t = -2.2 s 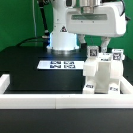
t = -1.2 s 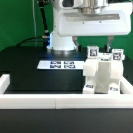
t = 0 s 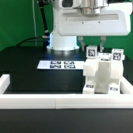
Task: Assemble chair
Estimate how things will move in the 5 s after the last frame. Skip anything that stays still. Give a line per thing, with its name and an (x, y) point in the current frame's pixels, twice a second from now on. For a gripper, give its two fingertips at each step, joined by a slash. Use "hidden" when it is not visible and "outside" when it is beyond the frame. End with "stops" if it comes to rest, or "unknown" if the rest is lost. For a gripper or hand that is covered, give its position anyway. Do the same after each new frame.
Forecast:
white cube nut with markers: (92, 52) (92, 52) (93, 52) stops
gripper: (88, 51)/(98, 51) (89, 51)/(98, 52) (90, 51)/(97, 52) (92, 50)/(97, 52) (93, 50)/(97, 53) (89, 49)/(103, 53) (86, 51)/(106, 52) (83, 52)/(106, 52) (88, 52)/(100, 51) (89, 52)/(99, 52) (90, 51)/(99, 52)

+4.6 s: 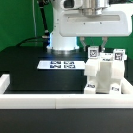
gripper: (89, 52)/(99, 52) (90, 51)/(99, 52) (92, 51)/(99, 52) (94, 51)/(98, 53) (92, 50)/(100, 54) (89, 50)/(105, 53) (86, 51)/(107, 52) (85, 52)/(108, 52) (85, 52)/(106, 51) (90, 52)/(100, 51) (91, 52)/(101, 52)

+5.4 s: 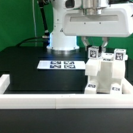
gripper: (91, 51)/(100, 52) (92, 51)/(100, 52) (93, 51)/(98, 52) (94, 51)/(97, 53) (92, 50)/(100, 54) (88, 50)/(105, 53) (85, 51)/(107, 52) (85, 52)/(104, 51) (89, 52)/(99, 52) (89, 52)/(99, 52) (90, 51)/(99, 52)

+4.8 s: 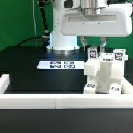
gripper: (90, 52)/(99, 52) (91, 51)/(98, 53) (93, 51)/(96, 53) (90, 50)/(100, 53) (86, 51)/(105, 53) (84, 52)/(107, 52) (83, 52)/(106, 51) (88, 52)/(100, 51) (89, 52)/(99, 52) (90, 52)/(99, 52) (91, 51)/(99, 52)

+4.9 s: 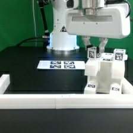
gripper: (91, 51)/(99, 52) (92, 51)/(98, 53) (91, 51)/(100, 54) (88, 51)/(105, 53) (85, 52)/(107, 52) (82, 52)/(105, 51) (83, 53)/(102, 51) (88, 52)/(98, 52) (90, 52)/(99, 52) (91, 51)/(100, 52) (87, 51)/(105, 53)

